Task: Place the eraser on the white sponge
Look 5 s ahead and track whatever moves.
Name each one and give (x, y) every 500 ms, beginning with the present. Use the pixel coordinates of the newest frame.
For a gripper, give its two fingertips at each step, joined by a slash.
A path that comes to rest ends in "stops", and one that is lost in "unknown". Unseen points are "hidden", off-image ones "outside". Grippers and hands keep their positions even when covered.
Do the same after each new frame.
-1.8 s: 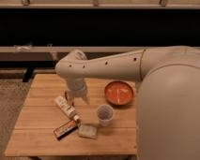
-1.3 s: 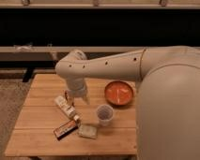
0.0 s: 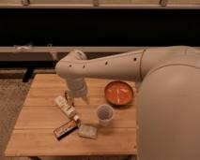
robot's right gripper: (70, 105)/(90, 103) (70, 105)/(89, 104) (61, 118)/(81, 116) (51, 129)/(72, 126) (48, 131)/(69, 128) (48, 132)/(69, 130) (49, 133)/(69, 127) (51, 131)/(68, 118) (50, 134)/(64, 116) stops

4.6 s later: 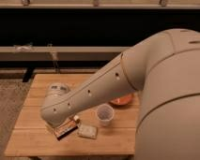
robot's right gripper: (50, 134)/(63, 115) (50, 134)/(63, 115) (50, 133)/(63, 115) (53, 133)/(60, 113) (55, 132)/(58, 113) (57, 136)/(56, 117) (61, 138)/(60, 120) (64, 139)/(64, 121) (65, 135)/(65, 125) (62, 131)/(62, 126) (67, 130)/(67, 125)

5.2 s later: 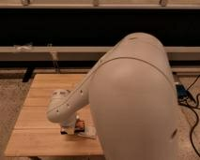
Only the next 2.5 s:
orange and black eraser: (72, 127) (79, 128) (85, 128) (86, 128) stops
robot's right gripper: (71, 130)/(72, 125) (80, 128)/(81, 122) (81, 137)/(85, 118) (82, 139)/(87, 117) (81, 138)/(86, 115) (73, 132)/(78, 109)

